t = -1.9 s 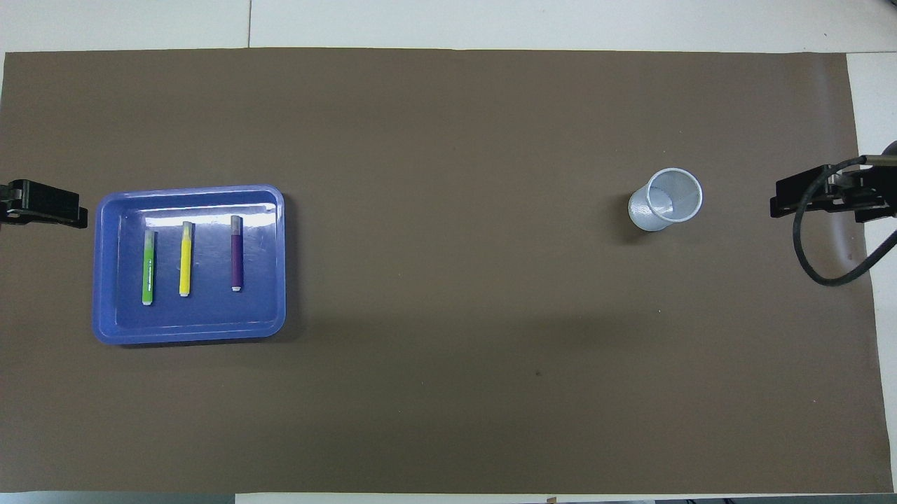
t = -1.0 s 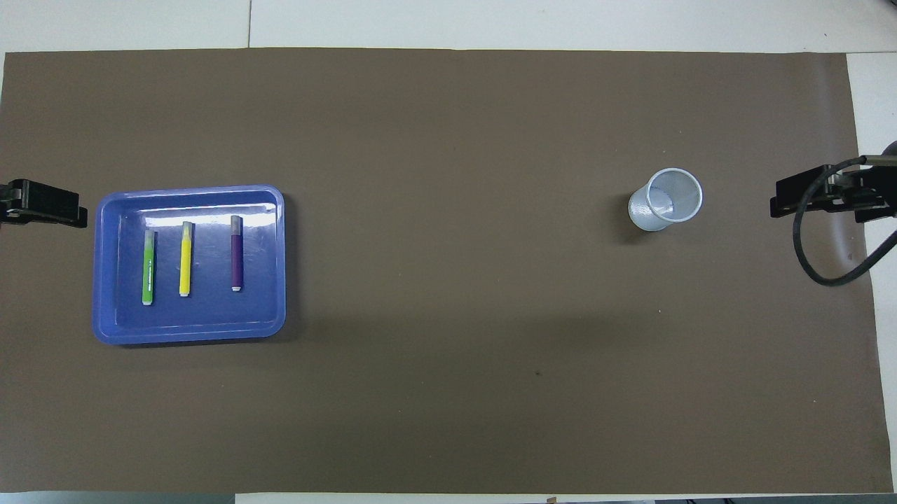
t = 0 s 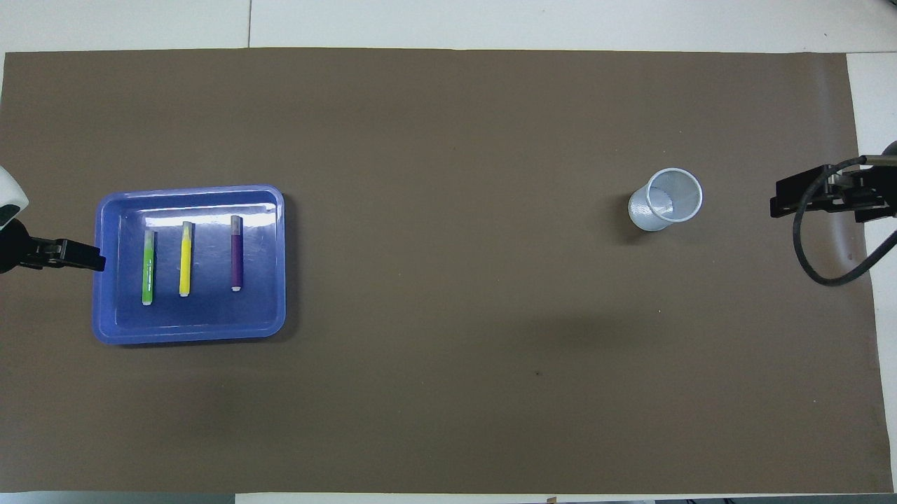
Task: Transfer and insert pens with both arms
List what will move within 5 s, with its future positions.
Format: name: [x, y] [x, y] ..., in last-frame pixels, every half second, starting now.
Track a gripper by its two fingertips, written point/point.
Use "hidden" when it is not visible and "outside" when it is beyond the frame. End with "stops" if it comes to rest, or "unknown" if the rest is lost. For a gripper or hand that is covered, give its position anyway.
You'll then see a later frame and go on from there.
green pen: [149, 267] [149, 267] [149, 267] [149, 267] [149, 267] [149, 267] [148, 267] [146, 265] [130, 234] [208, 219] [285, 235]
robot's left gripper: [96, 262]/[38, 261] [142, 258]/[91, 255] [156, 265]/[111, 259] [159, 267]/[123, 262] [165, 264]/[132, 261] [159, 259]/[137, 257] [152, 257]/[144, 257] [144, 248]/[135, 248] [139, 211]/[129, 214] [205, 195]/[198, 205] [301, 230]/[296, 242]
robot's right gripper: [852, 214]/[775, 209] [852, 214]/[775, 209] [852, 214]/[775, 209] [852, 214]/[775, 209] [852, 214]/[775, 209] [852, 214]/[775, 209] [852, 214]/[775, 209] [852, 214]/[775, 209] [852, 214]/[775, 209] [843, 214]/[766, 210] [746, 218]/[681, 206]

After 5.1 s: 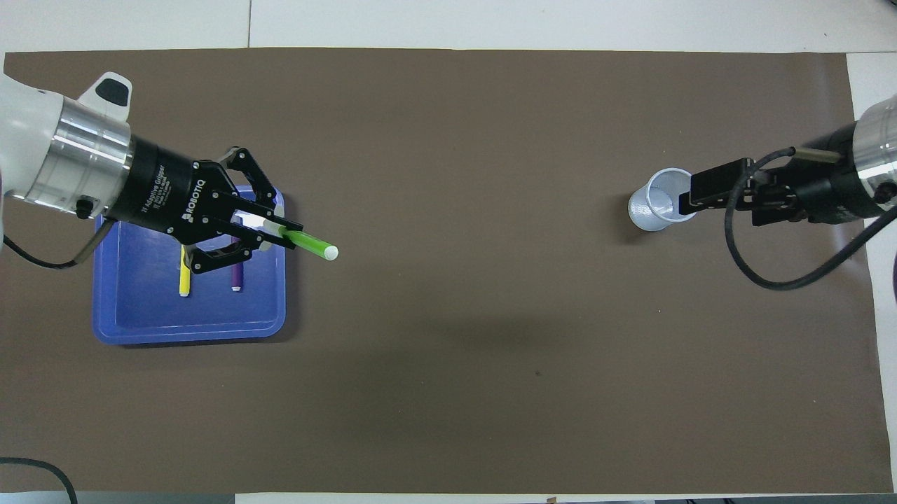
green pen: [299, 239] [397, 257] [427, 271] [432, 266] [432, 265] [433, 265] [448, 262] [539, 243] [641, 213] [681, 198] [684, 200]
robot's left gripper: [321, 237]/[316, 250] [402, 255]/[401, 268] [420, 264]/[420, 277] [423, 259]/[424, 272] [424, 258]/[425, 271] [425, 258]/[427, 271] [427, 244]/[431, 272] [384, 208]/[396, 279] [327, 220]/[323, 286] [222, 226]/[192, 279] [178, 235]/[124, 259]
robot's right gripper: [719, 221]/[654, 205] [590, 237]/[530, 200] [498, 263]/[438, 221] [484, 286]/[424, 244] [484, 284]/[427, 245] [458, 261]/[446, 252] [465, 255]/[454, 247] [555, 238]/[542, 232] [655, 207]/[644, 208] [706, 183]/[696, 186] [700, 192]/[690, 196]

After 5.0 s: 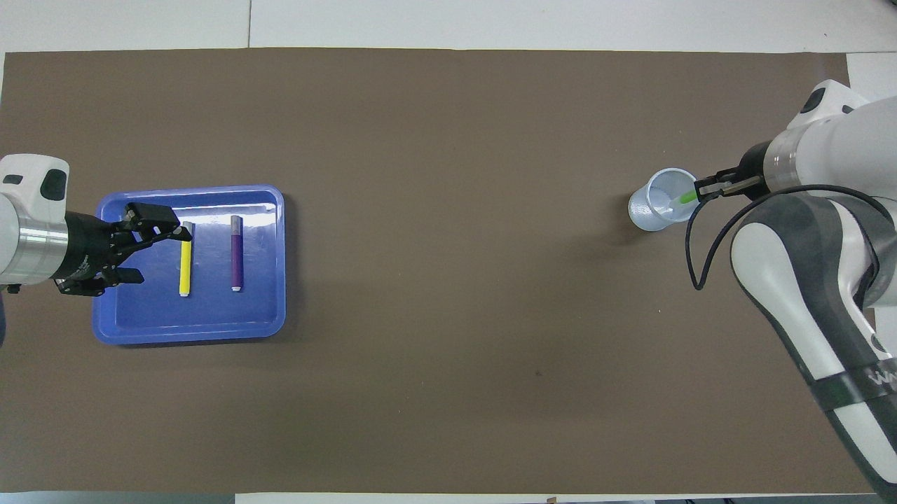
green pen: [684, 200] [670, 215] stops
yellow pen: [185, 259] [185, 259] [185, 259] [185, 259] [185, 259] [184, 259] [174, 246] [170, 229] [238, 191] [326, 212] [429, 252]
robot's left gripper: [178, 235]/[124, 257] [189, 235]/[137, 234] [197, 245]/[154, 241] [200, 255]/[162, 251] [195, 256]/[174, 254] [189, 255]/[180, 255] [177, 240]/[168, 240] [186, 201]/[177, 206] [241, 176]/[237, 188] [331, 208]/[329, 221] [437, 249]/[438, 261]
robot's right gripper: [699, 193]/[689, 196] [689, 206]/[679, 209] [687, 211]/[678, 214] [702, 206]/[667, 220] [724, 182]/[672, 201] [802, 173]/[737, 176] [871, 197]/[794, 195] [881, 203]/[804, 201] [880, 204]/[803, 201] [828, 204]/[756, 202] [687, 215]/[621, 196]

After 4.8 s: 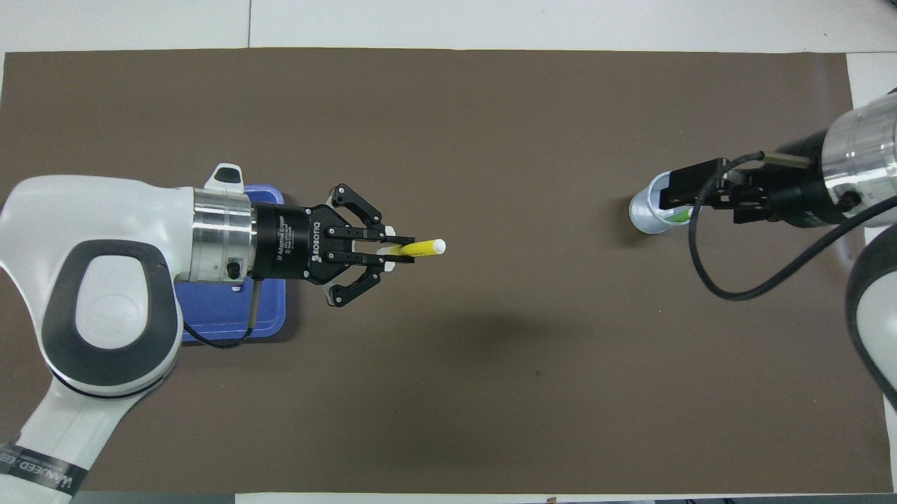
yellow pen: [411, 249] [462, 258] [484, 258] [485, 259] [488, 262] [487, 259] [573, 231] [666, 198] [685, 185] [686, 188] [684, 195]
robot's left gripper: [411, 242]/[411, 255] [474, 256]/[477, 269] [481, 252]/[484, 265] [481, 254]/[484, 266] [482, 256]/[485, 268] [481, 253]/[485, 265] [470, 231]/[492, 293] [442, 220]/[464, 284] [370, 233]/[364, 294] [277, 231]/[251, 281] [239, 230]/[190, 250]
robot's right gripper: [733, 214]/[667, 202] [614, 227]/[548, 202] [566, 245]/[499, 222] [548, 244]/[486, 224] [516, 248]/[489, 240] [511, 245]/[499, 242] [577, 217]/[565, 216] [699, 175]/[687, 179] [713, 156]/[702, 160] [715, 171]/[705, 174] [708, 175]/[698, 179]

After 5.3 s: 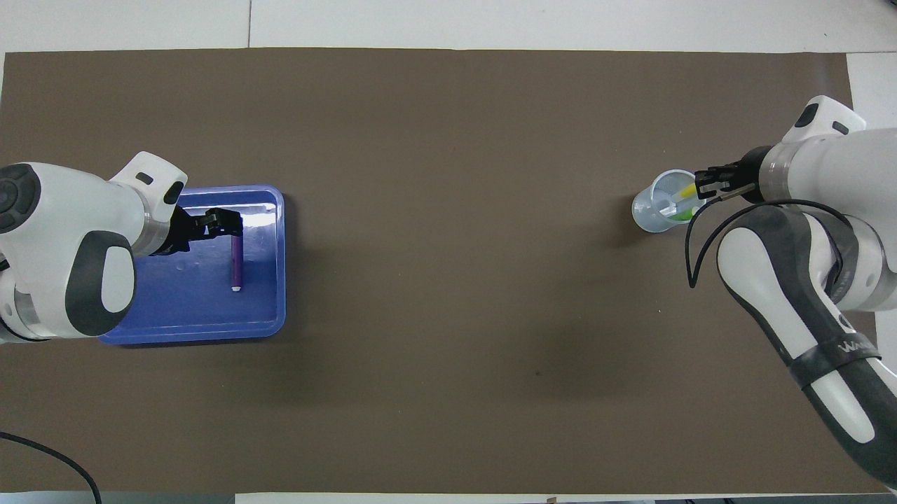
purple pen: [237, 253] [237, 253] [237, 253] [233, 253] [226, 248] [235, 230] [303, 218] [339, 226] [463, 244] [476, 249] [476, 254]
robot's left gripper: [239, 229]/[191, 240] [253, 242]/[209, 245] [243, 242]/[221, 243] [236, 240]/[228, 241] [223, 227]/[214, 228] [236, 206]/[228, 213] [301, 205]/[296, 217] [391, 230]/[391, 243] [456, 243]/[459, 254] [471, 250]/[476, 261] [470, 249]/[475, 259]
robot's right gripper: [701, 178]/[691, 181] [712, 175]/[680, 182] [738, 162]/[684, 170] [807, 163]/[740, 165] [856, 183]/[781, 182] [858, 191]/[782, 190] [793, 196]/[719, 195] [666, 219]/[605, 191] [565, 236]/[506, 205] [534, 257]/[477, 232] [517, 246]/[489, 234]

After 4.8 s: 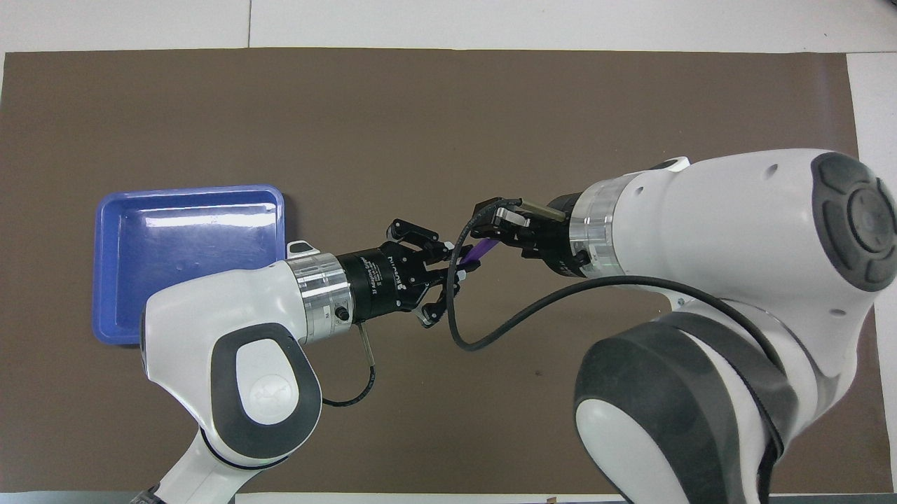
green pen: hidden hidden hidden hidden [677, 217] [677, 217] [667, 207] [661, 199] stops
purple pen: [475, 253] [476, 255] [482, 253] [581, 216] [653, 176] [678, 166] [674, 177] [666, 189] stops
robot's left gripper: [470, 249]/[475, 260] [472, 250]/[476, 261] [465, 238]/[477, 263] [446, 220]/[476, 280] [369, 179]/[398, 238] [304, 190]/[296, 251] [227, 191]/[180, 231] [110, 213]/[35, 214] [143, 225]/[65, 210] [140, 210]/[65, 200] [107, 208]/[31, 203]
robot's right gripper: [527, 249]/[481, 230] [507, 241]/[496, 237] [519, 237]/[507, 233] [593, 209]/[581, 209] [686, 159]/[676, 163] [695, 159]/[684, 163] [686, 173]/[676, 177] [680, 176]/[668, 180] [708, 160]/[657, 180] [763, 147]/[704, 163] [836, 168]/[761, 171]

